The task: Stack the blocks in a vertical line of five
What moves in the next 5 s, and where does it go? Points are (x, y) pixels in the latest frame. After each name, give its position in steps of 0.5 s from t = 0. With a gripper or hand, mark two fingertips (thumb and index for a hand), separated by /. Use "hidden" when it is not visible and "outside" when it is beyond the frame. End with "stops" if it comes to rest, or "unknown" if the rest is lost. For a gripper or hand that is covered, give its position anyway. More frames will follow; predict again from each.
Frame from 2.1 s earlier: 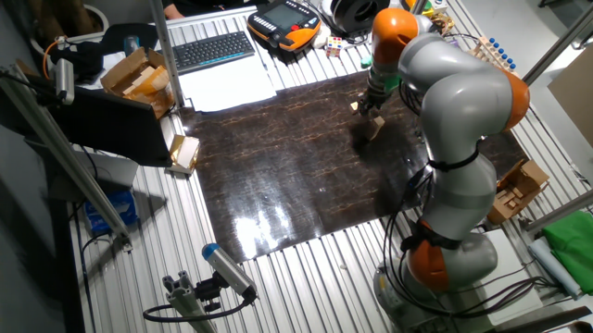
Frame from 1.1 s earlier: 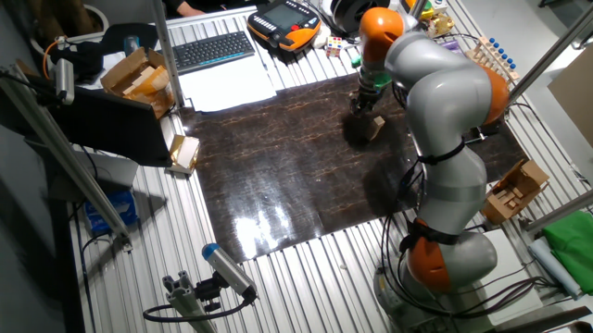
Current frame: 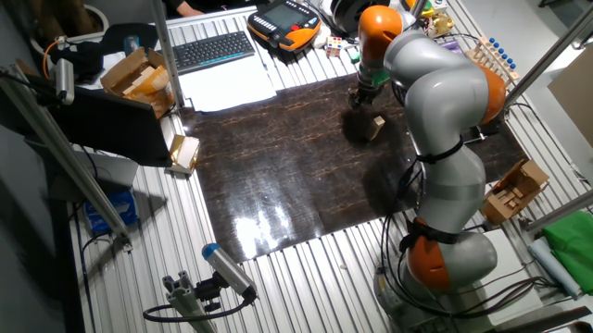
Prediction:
small wooden block: (354, 107) (354, 107) (354, 107) (354, 107) (354, 105) (356, 100) (361, 97) (365, 98) (370, 104) (375, 109) (378, 112)
human hand: (196, 11)/(203, 14) (183, 13)/(187, 17) outside outside outside outside outside outside outside outside outside
gripper: (354, 110)/(367, 103) (350, 108)/(363, 101) (348, 109)/(361, 102) (349, 110)/(359, 104) (352, 109)/(357, 106) (353, 106)/(360, 103) (359, 105)/(366, 102) (366, 103)/(373, 100) (370, 108)/(377, 104) (373, 114)/(379, 110) (375, 116)/(382, 112)

